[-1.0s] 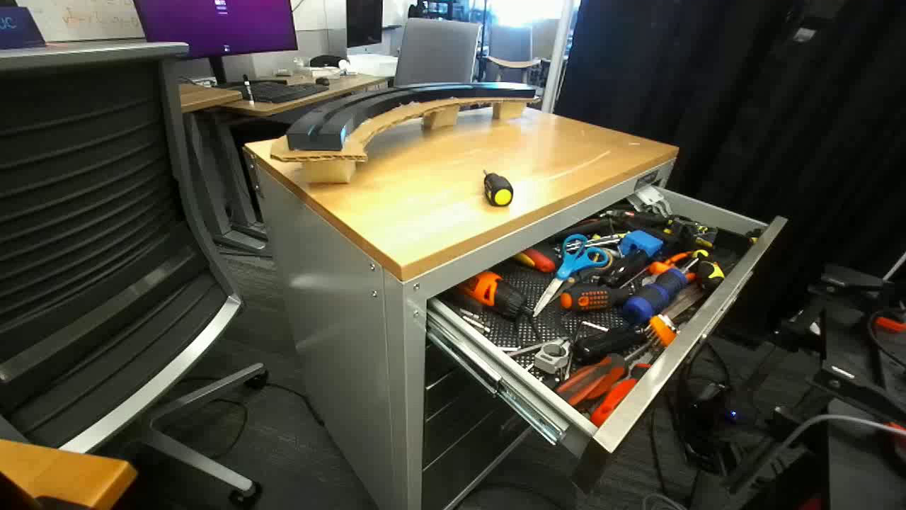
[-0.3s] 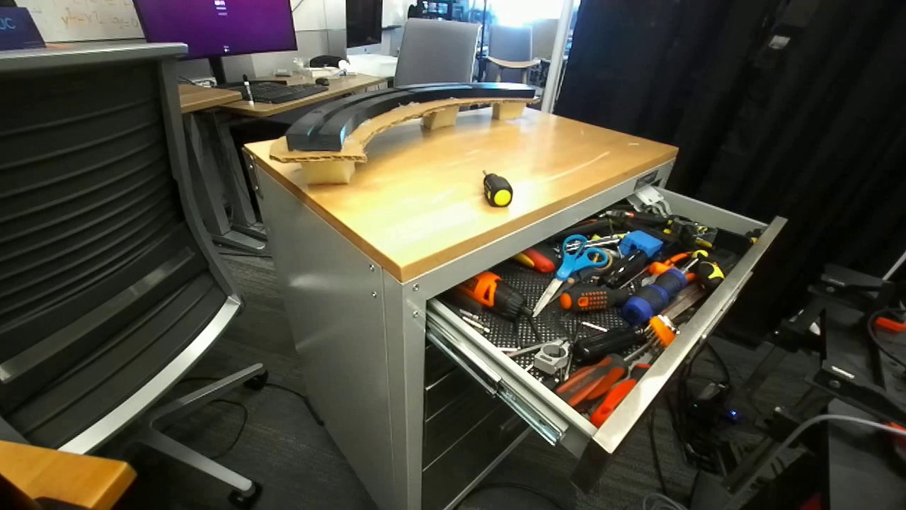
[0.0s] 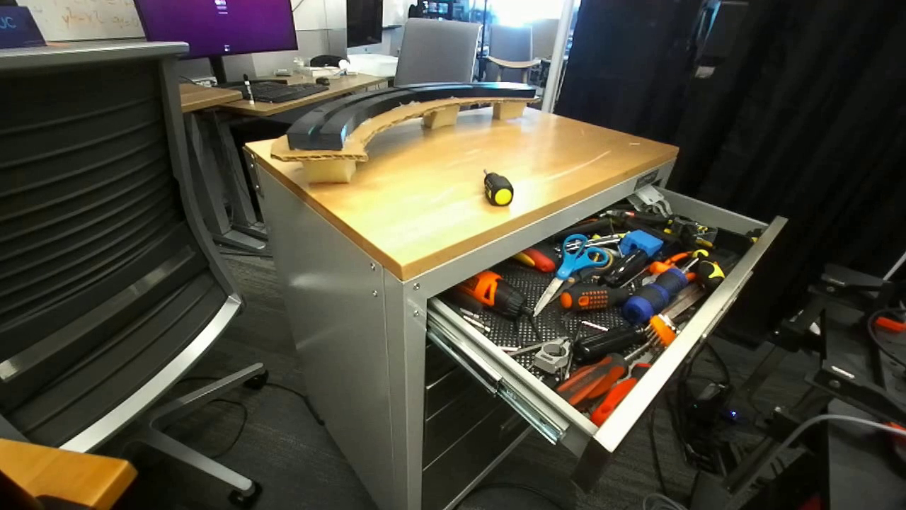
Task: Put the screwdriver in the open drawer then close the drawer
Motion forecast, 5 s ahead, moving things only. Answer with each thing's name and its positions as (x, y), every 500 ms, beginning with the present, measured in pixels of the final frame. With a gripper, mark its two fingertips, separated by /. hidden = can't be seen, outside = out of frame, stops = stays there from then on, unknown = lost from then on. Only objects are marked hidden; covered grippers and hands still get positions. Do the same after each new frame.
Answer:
stubby black and yellow screwdriver: (497, 188) (497, 188) (497, 188) (499, 188) (505, 188) (533, 185) (566, 183) (576, 202) (574, 240) (571, 279) (571, 286)
gripper: (685, 84)/(692, 98) (582, 148)/(589, 167) (529, 180)/(531, 198) (494, 190)/(480, 212) (485, 192)/(474, 204) (524, 192)/(522, 201) (555, 193)/(561, 200) (574, 204)/(595, 213) (626, 195)/(677, 208) (698, 165)/(736, 181) (763, 184)/(782, 201)

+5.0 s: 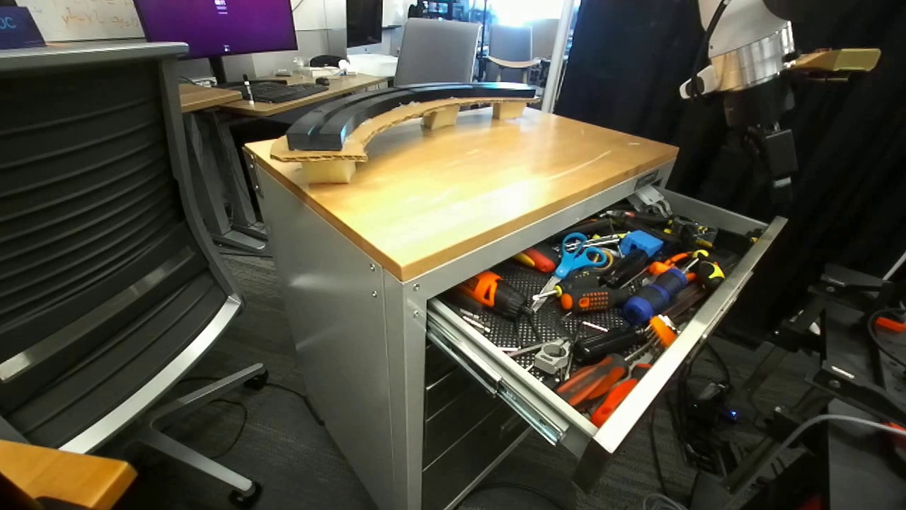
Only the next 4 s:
metal tool drawer with black front: (609, 309) (609, 309) (609, 309) (580, 298) (551, 286) (526, 278) (518, 276) stops
gripper: (763, 184)/(782, 201) (792, 226)/(786, 240) (796, 251)/(790, 254) (755, 258)/(754, 258) (689, 237)/(689, 237) (638, 220)/(637, 220) (635, 196)/(625, 210) (652, 150)/(635, 184) (658, 161)/(646, 196)

